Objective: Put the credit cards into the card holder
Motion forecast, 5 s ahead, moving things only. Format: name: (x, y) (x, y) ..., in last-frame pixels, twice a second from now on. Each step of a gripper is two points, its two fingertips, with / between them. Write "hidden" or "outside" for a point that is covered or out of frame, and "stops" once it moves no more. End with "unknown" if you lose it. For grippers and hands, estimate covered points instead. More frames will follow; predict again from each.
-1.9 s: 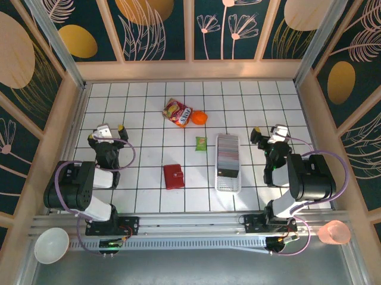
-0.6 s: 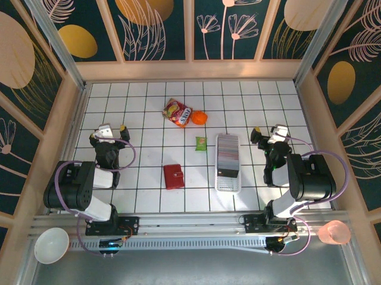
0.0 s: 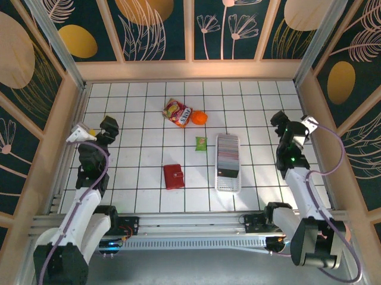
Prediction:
red card holder: (174, 176) (174, 176) (174, 176) (174, 176) (174, 176) (175, 176) (176, 177) (177, 167) (176, 144) (174, 127) (175, 126)
robot's left gripper: (93, 129)/(107, 116) (135, 149)/(147, 140) (154, 169)/(163, 165) (154, 177)/(163, 173) (157, 178)/(165, 175) (163, 179)/(169, 176) (168, 180)/(173, 178) (172, 170)/(173, 170) (171, 143)/(171, 143) (168, 129)/(168, 129) (171, 130)/(171, 130)
robot's right gripper: (282, 114)/(297, 130) (237, 132)/(250, 137) (191, 169)/(192, 169) (179, 165)/(179, 165) (180, 167)/(180, 167) (181, 167)/(181, 167) (186, 169)/(186, 169) (190, 165)/(191, 166) (195, 132)/(209, 132) (185, 131)/(194, 129) (177, 127)/(188, 126)

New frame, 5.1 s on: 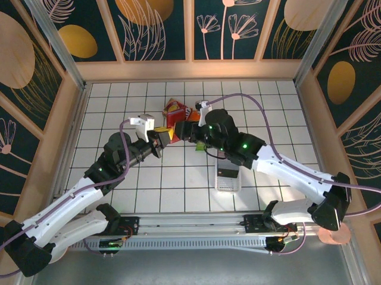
red card holder: (176, 126) (175, 126) (174, 128) (174, 130) (175, 133) (176, 137) (177, 141) (180, 147) (181, 148) (180, 159) (178, 171)
robot's left gripper: (171, 129)/(171, 129) (170, 130)/(170, 130) (169, 133)/(169, 133) (168, 132)/(168, 132) (170, 134)/(170, 134) (170, 141)/(170, 141) (171, 143)/(171, 143) (174, 150)/(174, 150) (175, 150)/(175, 150) (173, 164)/(176, 163) (163, 174)/(174, 171)
robot's right gripper: (176, 125)/(187, 125) (174, 126)/(185, 125) (178, 128)/(185, 127) (188, 128)/(189, 128) (189, 135)/(196, 135) (191, 134)/(199, 133) (192, 142)/(198, 140) (193, 144)/(199, 143) (195, 148)/(198, 148) (191, 160)/(191, 160) (191, 171)/(191, 171)

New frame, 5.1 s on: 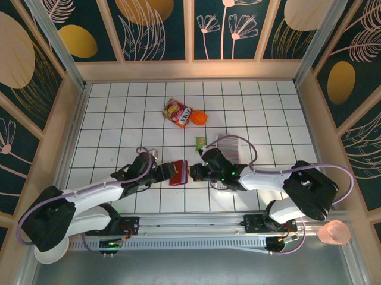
robot's left gripper: (162, 173)/(174, 169) (163, 163)/(178, 159) (162, 166)/(172, 164) (159, 171)/(164, 170) (159, 173)/(163, 172) (160, 174)/(164, 173) (162, 175)/(165, 174) (162, 175)/(164, 175) (163, 176)/(164, 176) (163, 176)/(164, 176) (157, 173)/(158, 173)
robot's right gripper: (191, 172)/(191, 172) (188, 171)/(188, 171) (189, 170)/(189, 170) (198, 168)/(198, 168) (197, 165)/(204, 166) (183, 163)/(192, 162) (183, 175)/(192, 174) (181, 176)/(190, 176) (174, 176)/(183, 176) (170, 176)/(178, 177) (167, 176)/(175, 176)

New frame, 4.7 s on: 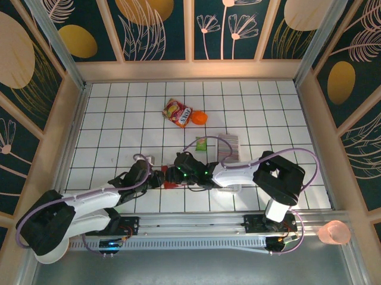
robot's left gripper: (161, 176)/(164, 176) (151, 169)/(151, 169) (137, 166)/(137, 166) (127, 160)/(127, 160) (128, 162)/(136, 156) (150, 166)/(161, 163) (159, 170)/(169, 168) (167, 178)/(175, 176) (157, 172)/(166, 170) stops
robot's right gripper: (168, 176)/(176, 176) (166, 176)/(174, 177) (158, 174)/(166, 175) (149, 170)/(157, 169) (153, 155)/(163, 154) (191, 154)/(202, 148) (222, 166)/(228, 148) (231, 175)/(232, 152) (227, 173)/(226, 151) (226, 175)/(224, 153) (226, 174)/(223, 154)

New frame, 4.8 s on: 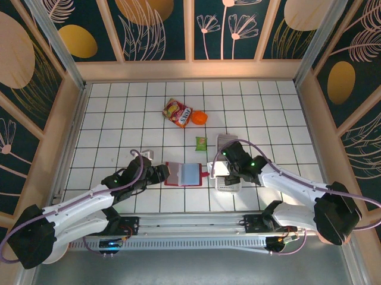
black credit card: (227, 173) hidden hidden hidden hidden hidden hidden hidden hidden hidden (223, 159)
robot's left gripper: (158, 172)/(167, 170) (158, 172)/(167, 170) (158, 171)/(167, 169) (158, 172)/(167, 169) (159, 172)/(168, 169) (159, 172)/(168, 170) (160, 172)/(169, 170) (161, 173)/(169, 171) (161, 173)/(169, 171) (162, 170)/(170, 168) (166, 164)/(169, 164)
robot's right gripper: (226, 176)/(223, 154) (226, 172)/(224, 158) (227, 171)/(226, 164) (227, 170)/(226, 167) (227, 169)/(227, 168) (227, 169)/(227, 169) (227, 173)/(227, 173) (226, 176)/(226, 173) (225, 176)/(225, 176) (226, 173)/(226, 173) (220, 160)/(220, 160)

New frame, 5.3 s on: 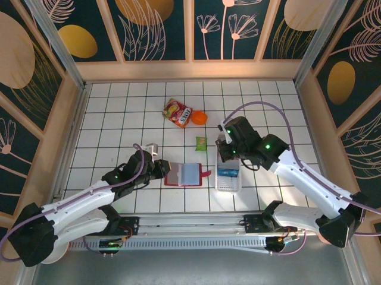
black credit card: (222, 150) (231, 160) (227, 175) (227, 175) (227, 176) (227, 179) (227, 180) (227, 179) hidden hidden hidden
robot's right gripper: (222, 147)/(222, 147) (225, 151)/(225, 151) (225, 176)/(225, 176) (227, 174)/(227, 174) (226, 174)/(226, 174) (228, 175)/(227, 168) (229, 180)/(226, 158) (227, 179)/(223, 158) (227, 174)/(224, 156) (228, 173)/(225, 160) (228, 172)/(226, 163)

